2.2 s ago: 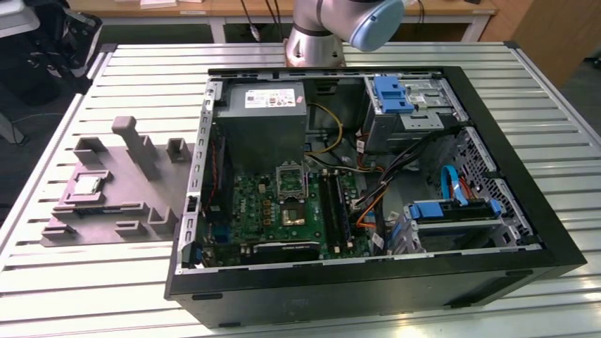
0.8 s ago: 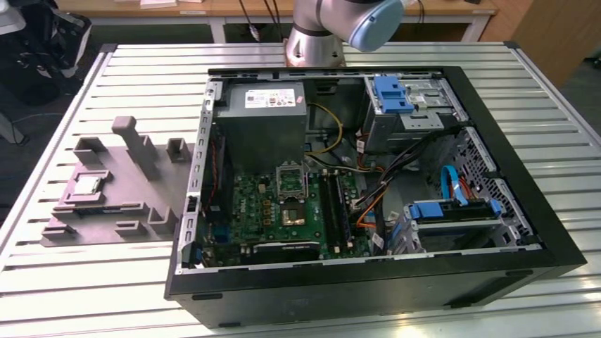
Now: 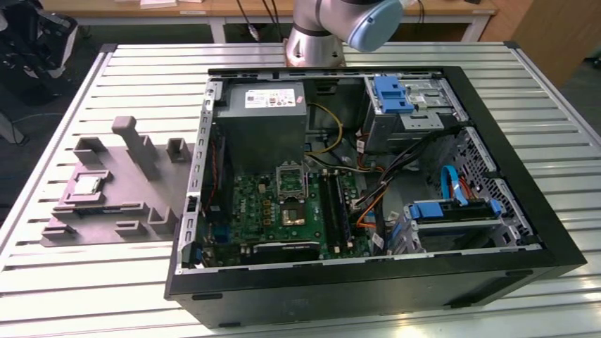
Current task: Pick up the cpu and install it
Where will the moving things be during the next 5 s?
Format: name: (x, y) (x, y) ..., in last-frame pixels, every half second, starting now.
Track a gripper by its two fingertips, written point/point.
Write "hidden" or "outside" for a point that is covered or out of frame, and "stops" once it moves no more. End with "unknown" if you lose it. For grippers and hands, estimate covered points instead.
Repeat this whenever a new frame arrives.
gripper: (66, 98)/(66, 98) (60, 98)/(59, 98) (53, 100)/(52, 100) (44, 101)/(43, 101) (34, 101)/(33, 101) (27, 101)/(27, 101) (21, 101)/(21, 101) (15, 101)/(14, 101) stops

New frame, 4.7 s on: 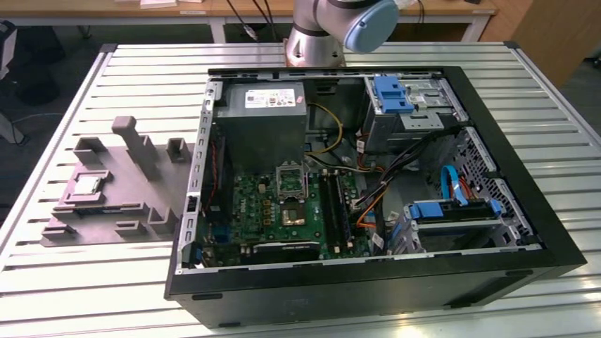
gripper: (13, 101)/(12, 101) (12, 101)/(12, 101) (19, 102)/(5, 102) (26, 101)/outside (31, 100)/outside (33, 101)/outside (36, 104)/outside (37, 106)/outside stops

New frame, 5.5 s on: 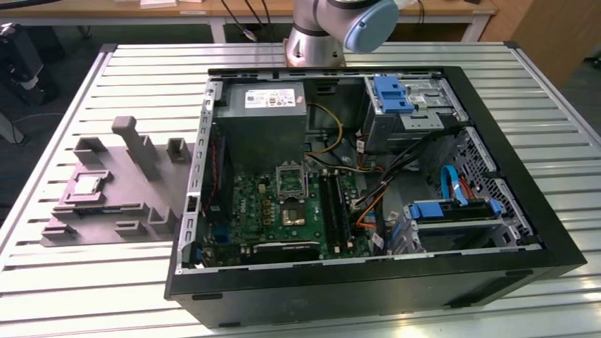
gripper: (40, 109)/outside (41, 110)/outside (42, 111)/(1, 113) (43, 112)/(1, 114) (44, 113)/(2, 114) (45, 114)/(4, 116) (45, 115)/(4, 116) (46, 116)/(5, 117) stops

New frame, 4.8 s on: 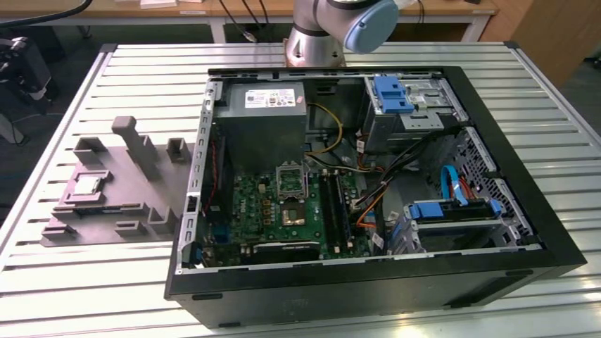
gripper: (48, 118)/(7, 119) (49, 119)/(8, 120) (49, 120)/(9, 121) (50, 120)/(9, 121) (50, 121)/(10, 122) (52, 122)/(12, 123) (52, 123)/(12, 124) (53, 124)/(13, 125) (53, 124)/(13, 125) (54, 125)/(14, 126) (56, 127)/(16, 129)

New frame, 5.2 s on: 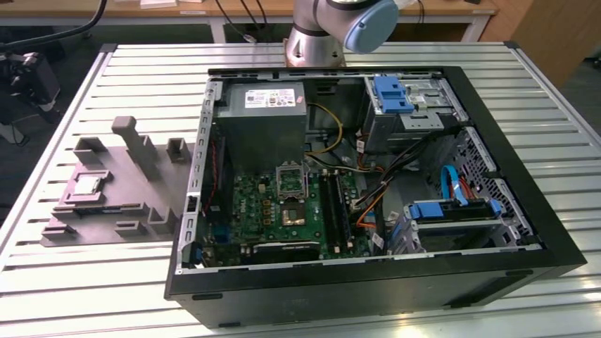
gripper: (56, 128)/(17, 129) (58, 130)/(19, 131) (59, 131)/(21, 133) (61, 133)/(22, 134) (62, 135)/(24, 136) (63, 136)/(25, 137) (65, 138)/(27, 140) (66, 143)/(29, 145) (69, 146)/(31, 148) stops

